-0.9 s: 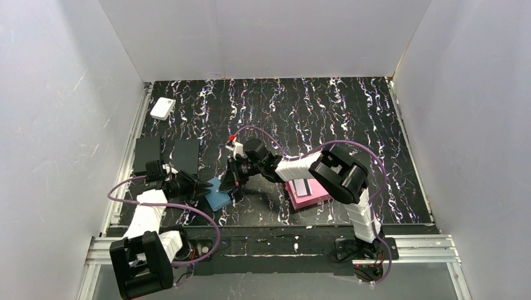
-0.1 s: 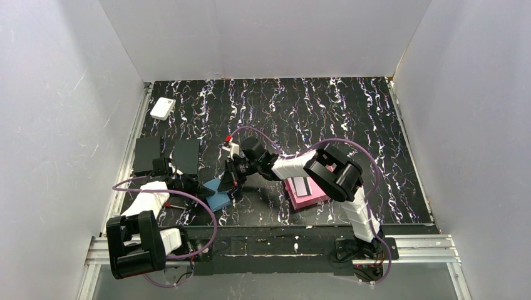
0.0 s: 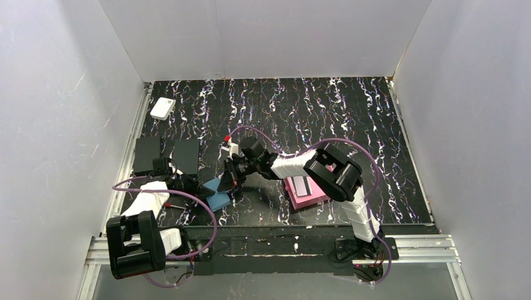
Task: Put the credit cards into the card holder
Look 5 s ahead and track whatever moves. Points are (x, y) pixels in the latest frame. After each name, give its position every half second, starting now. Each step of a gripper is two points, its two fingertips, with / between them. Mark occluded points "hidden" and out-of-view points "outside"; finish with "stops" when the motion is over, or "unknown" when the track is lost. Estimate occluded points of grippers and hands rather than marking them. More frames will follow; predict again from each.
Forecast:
pink tray: (311, 183) (311, 183) (311, 183) (311, 183) (311, 183) (311, 183) (331, 175) (357, 164) (363, 162) stops
robot's left gripper: (214, 193)/(214, 193) (215, 193)/(215, 193) (214, 193)/(214, 193) (204, 178)/(207, 174) (206, 196)/(217, 182) (212, 201)/(224, 190) (216, 192)/(229, 183) (225, 181)/(237, 174) (222, 187)/(234, 179) (214, 171)/(229, 163) (175, 129)/(196, 133)
robot's right gripper: (217, 190)/(217, 190) (216, 191)/(216, 191) (216, 195)/(216, 195) (210, 198)/(217, 193) (236, 191)/(247, 184) (257, 204)/(269, 195) (281, 185)/(298, 177) (309, 170)/(327, 167) (301, 163)/(319, 158) (303, 148)/(325, 142) (344, 109)/(375, 105)

